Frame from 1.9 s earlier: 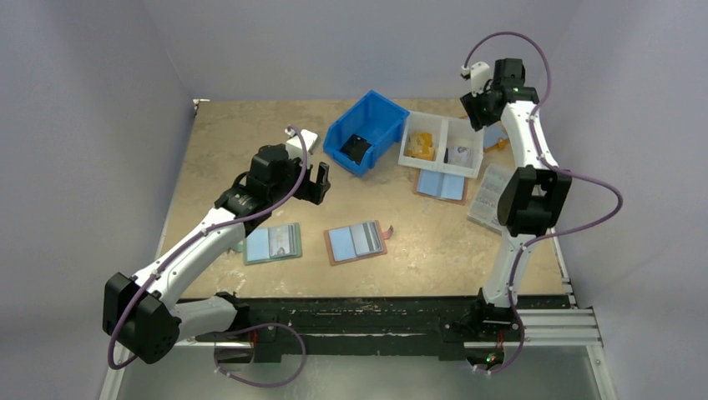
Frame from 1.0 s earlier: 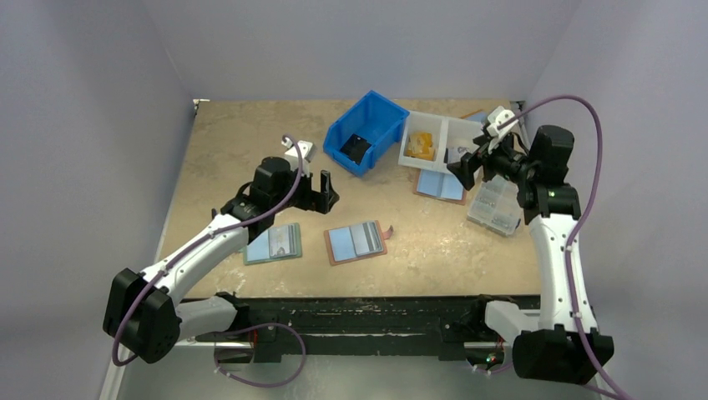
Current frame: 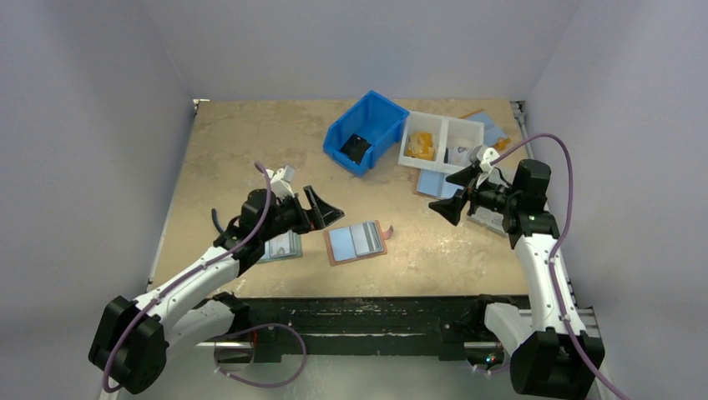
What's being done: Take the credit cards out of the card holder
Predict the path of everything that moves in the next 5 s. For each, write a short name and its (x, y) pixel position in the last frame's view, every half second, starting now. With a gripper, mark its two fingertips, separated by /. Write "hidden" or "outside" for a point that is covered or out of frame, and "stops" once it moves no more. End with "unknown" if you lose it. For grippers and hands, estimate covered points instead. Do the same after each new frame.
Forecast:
robot's left gripper: (322, 217)/(342, 213) (332, 227)/(352, 225) (337, 231)/(358, 229) (338, 238)/(364, 236) (345, 239)/(370, 238) (347, 239)/(368, 237) (345, 238)/(367, 237) (341, 233)/(367, 230) (346, 237)/(369, 233) (354, 235)/(379, 233) (351, 240)/(373, 239)
robot's right gripper: (430, 203)/(446, 178) (430, 203)/(447, 178) (432, 203)/(449, 180) (435, 201)/(453, 180) (435, 201)/(454, 180) (436, 200)/(454, 180) (436, 198)/(456, 180) (439, 194)/(461, 178) (434, 202)/(452, 186) (426, 211)/(442, 193) (426, 211)/(442, 193)

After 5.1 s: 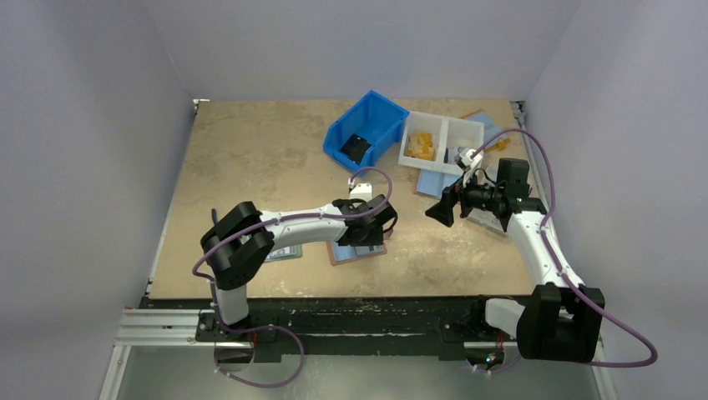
robot's left gripper: (351, 240)/(373, 239) (351, 240)/(375, 239) (352, 240)/(376, 240) (352, 239)/(377, 238) (351, 240)/(376, 240) (352, 241)/(373, 240) (347, 244)/(367, 243) (343, 245)/(359, 243) (353, 234)/(373, 234) (346, 240)/(368, 242) (345, 242)/(366, 244)

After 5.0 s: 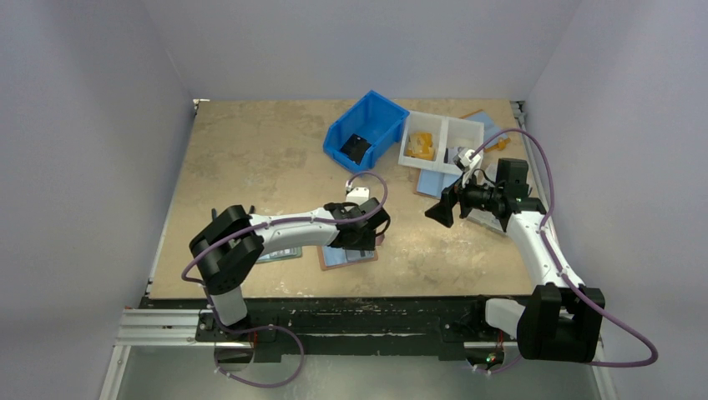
robot's left gripper: (345, 242)/(366, 244) (344, 242)/(366, 243) (345, 242)/(367, 243) (346, 243)/(361, 243) (336, 246)/(344, 245) (339, 247)/(342, 246) (339, 247)/(341, 247) (344, 243)/(346, 243) (343, 247)/(345, 247) stops
robot's right gripper: (425, 212)/(441, 193) (425, 212)/(441, 193) (425, 212)/(441, 193) (425, 212)/(441, 193) (409, 227)/(419, 204) (376, 235)/(377, 229) (364, 242)/(367, 238) (360, 241)/(364, 237) stops

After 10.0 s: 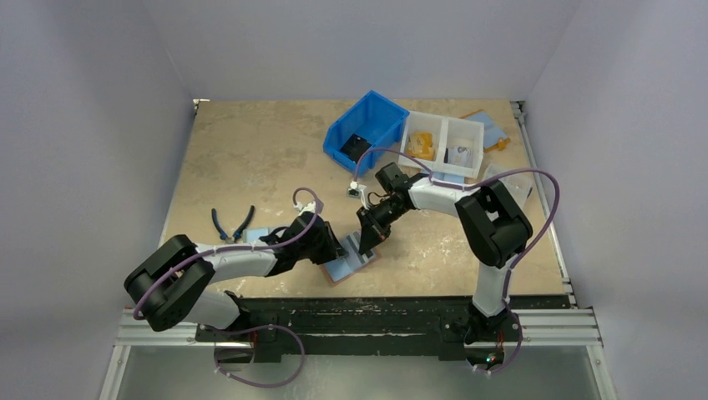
brown card holder with blue sleeves: (347, 256) (358, 240) (359, 238) (356, 242) (355, 244) (356, 245) stops
robot's left gripper: (342, 254)/(347, 252) (360, 238)/(373, 233) (355, 234)/(370, 226) (347, 232)/(362, 223) (344, 237)/(359, 227) (344, 237)/(355, 230) (343, 238)/(357, 229) (339, 239)/(353, 229) (335, 248)/(341, 244) (339, 249)/(342, 247) (347, 243)/(348, 242)
robot's right gripper: (359, 252)/(359, 252) (372, 230)/(373, 230) (372, 231)/(372, 231) (368, 236)/(368, 236) (363, 243)/(364, 241) (363, 244)/(365, 241) (363, 245)/(365, 242) (363, 243)/(366, 240) (364, 243)/(366, 240) (367, 240)/(369, 236) (369, 237)/(372, 233)

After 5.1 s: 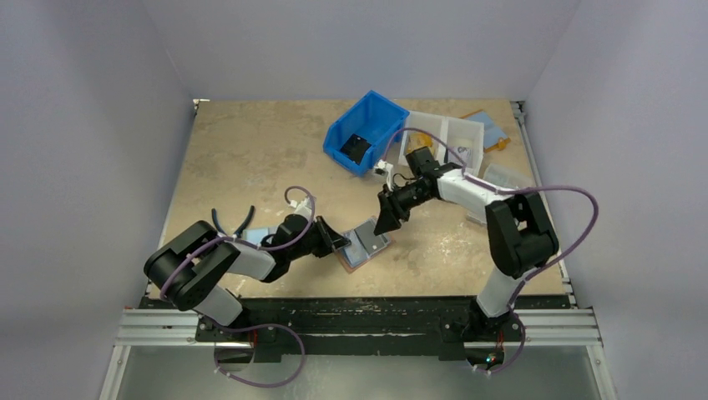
brown card holder with blue sleeves: (362, 244) (376, 233) stops
robot's left gripper: (349, 241)/(350, 241) (371, 223)/(371, 223) (375, 230)/(376, 230) (374, 230)/(375, 231) (377, 230)/(377, 230) (376, 229)/(376, 229) (374, 229)/(375, 229) (372, 229)/(374, 230) (371, 230)/(373, 231) stops

